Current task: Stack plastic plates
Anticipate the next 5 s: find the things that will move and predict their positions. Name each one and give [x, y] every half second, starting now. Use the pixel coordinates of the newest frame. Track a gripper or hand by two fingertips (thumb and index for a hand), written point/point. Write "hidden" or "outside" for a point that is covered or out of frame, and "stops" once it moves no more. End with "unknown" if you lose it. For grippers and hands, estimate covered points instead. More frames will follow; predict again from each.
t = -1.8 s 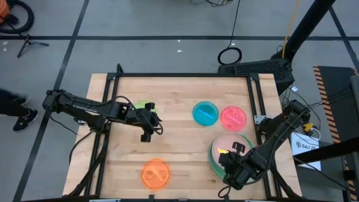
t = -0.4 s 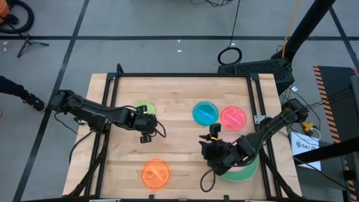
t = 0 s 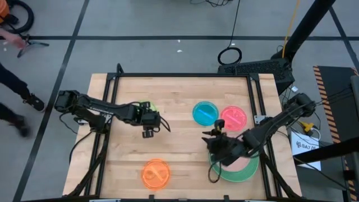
small translucent green plate: [144, 112] [144, 112] [144, 112] [144, 111] [144, 111] [144, 111] [145, 112] [153, 117] stops
hand on the left: [25, 42]/[24, 48] [26, 44]/[25, 52] [68, 27]/[69, 32] outside outside outside outside outside outside outside outside
hand on the right: outside [4, 105]/[4, 112] [91, 65]/[90, 70] [150, 30]/[148, 35] [185, 8]/[183, 13] outside [275, 5]/[273, 10] outside outside outside outside
robot's left gripper: [153, 116]/[153, 123] [150, 113]/[151, 119] [150, 119]/[151, 125] [150, 118]/[151, 124] [150, 118]/[151, 123] [151, 118]/[152, 123] [151, 121]/[151, 123] [158, 127]/[158, 128] [166, 131]/[165, 132] [157, 122]/[157, 123] [149, 111]/[149, 112]
robot's right gripper: [202, 137]/[203, 132] [204, 126]/[205, 121] [205, 127]/[206, 122] [205, 126]/[206, 121] [205, 126]/[206, 121] [205, 126]/[206, 121] [205, 126]/[206, 121] [205, 126]/[206, 121] [204, 126]/[205, 121] [183, 117]/[183, 115] [166, 114]/[167, 114]

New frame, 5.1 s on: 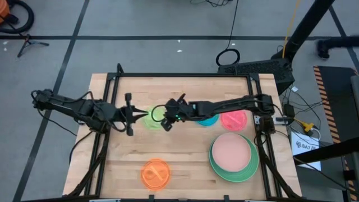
small translucent green plate: [154, 117] [154, 117] [154, 117] [153, 118] [153, 118] [157, 121] [163, 125] [184, 135] [205, 142] [226, 149] [227, 149]
robot's right gripper: [164, 114]/[165, 113] [164, 117]/[168, 115] [163, 116]/[167, 115] [162, 115]/[166, 113] [163, 115]/[164, 114] [163, 114]/[163, 114] [168, 111]/[168, 111] [191, 122]/[192, 122] [222, 135]/[222, 134] [232, 135]/[232, 135] [232, 136]/[233, 135]

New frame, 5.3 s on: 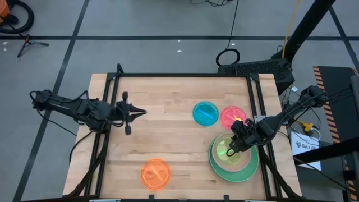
small translucent orange plate: [155, 174] [155, 174] [155, 174] [155, 174] [155, 174] [155, 174] [155, 174] [155, 175] [155, 174] [159, 166] [166, 153]
robot's left gripper: [147, 111]/[147, 113] [153, 123]/[154, 124] [152, 143]/[152, 144] [153, 151]/[152, 158] [154, 158]/[153, 164] [155, 159]/[155, 166] [155, 159]/[155, 166] [155, 160]/[155, 164] [156, 161]/[156, 161] [157, 149]/[157, 149] [162, 134]/[162, 134]
robot's right gripper: [231, 137]/[234, 133] [226, 133]/[229, 129] [218, 127]/[220, 123] [217, 128]/[220, 123] [217, 128]/[220, 123] [217, 128]/[220, 123] [217, 128]/[220, 123] [217, 128]/[220, 123] [217, 128]/[220, 123] [215, 128]/[218, 123] [202, 129]/[205, 124]

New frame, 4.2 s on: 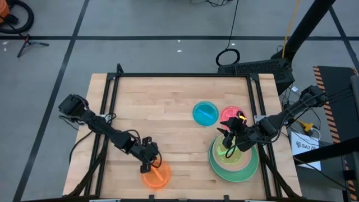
small translucent orange plate: [155, 174] [162, 161] [168, 148] [173, 136] [176, 128] [178, 127] stops
robot's left gripper: [157, 160]/[157, 160] [159, 143]/[159, 143] [167, 130]/[167, 130] [169, 123]/[169, 123] [170, 116]/[170, 116] [173, 114]/[173, 114] [173, 113]/[174, 115] [170, 117]/[171, 120] [171, 121]/[171, 124] [166, 117]/[166, 120] [165, 117]/[165, 120]
robot's right gripper: [217, 128]/[220, 123] [211, 129]/[214, 124] [197, 128]/[200, 123] [188, 131]/[191, 127] [188, 127]/[191, 123] [187, 124]/[190, 120] [187, 122]/[188, 121] [188, 123]/[188, 123] [188, 121]/[188, 121] [186, 117]/[186, 117] [190, 123]/[193, 122]

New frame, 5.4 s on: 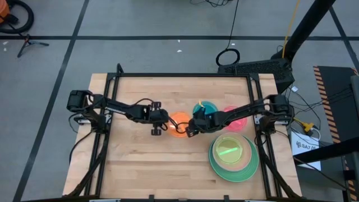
small translucent orange plate: [179, 125] [180, 125] [180, 125] [179, 127] [179, 135] [185, 148] [208, 163] [227, 155] [227, 153] stops
robot's left gripper: [164, 117]/[164, 120] [156, 110]/[156, 113] [153, 90]/[154, 94] [149, 92]/[150, 95] [150, 93]/[151, 97] [150, 93]/[151, 97] [150, 93]/[151, 97] [149, 94]/[151, 97] [150, 95]/[151, 98] [154, 95]/[155, 98] [172, 101]/[173, 104]
robot's right gripper: [192, 128]/[198, 126] [189, 125]/[194, 124] [189, 124]/[191, 123] [190, 121]/[190, 121] [188, 123]/[188, 123] [189, 137]/[189, 137] [213, 150]/[213, 150] [235, 143]/[235, 143] [238, 138]/[238, 137] [230, 133]/[232, 129] [213, 128]/[215, 123]

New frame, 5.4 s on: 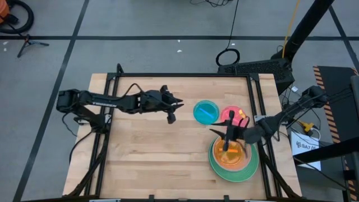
robot's left gripper: [183, 101]/[184, 104] [193, 99]/[194, 102] [200, 99]/[201, 101] [200, 102]/[201, 105] [197, 99]/[199, 102] [196, 100]/[197, 102] [197, 101]/[198, 102] [197, 99]/[199, 102] [194, 102]/[198, 105] [192, 106]/[196, 109] [192, 107]/[196, 111]
robot's right gripper: [209, 128]/[210, 124] [221, 121]/[222, 117] stops

